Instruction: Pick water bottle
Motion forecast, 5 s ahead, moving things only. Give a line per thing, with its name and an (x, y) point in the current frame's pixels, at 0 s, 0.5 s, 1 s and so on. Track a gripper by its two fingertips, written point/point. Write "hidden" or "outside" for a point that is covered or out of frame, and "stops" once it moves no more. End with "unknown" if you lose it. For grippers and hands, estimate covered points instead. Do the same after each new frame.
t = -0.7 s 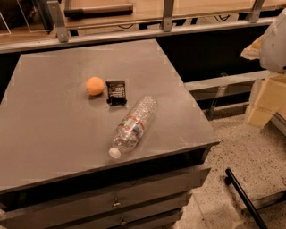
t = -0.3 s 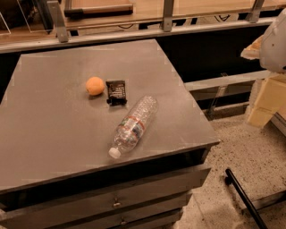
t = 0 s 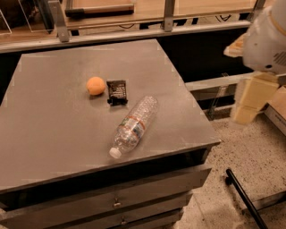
clear plastic water bottle: (135, 126) (135, 126) (135, 126) (135, 126) (135, 126) (135, 126) (135, 126) (135, 126) (132, 125) (128, 123) (128, 121)
robot gripper: (224, 52)/(239, 124) (156, 61)/(186, 129) (120, 75)/(160, 134) (101, 91)/(147, 140) (96, 99)/(147, 145) (95, 107)/(155, 147) (94, 112)/(157, 148) (90, 118)/(155, 148) (95, 127)/(144, 146) (104, 132)/(132, 144) (107, 131)/(132, 142)

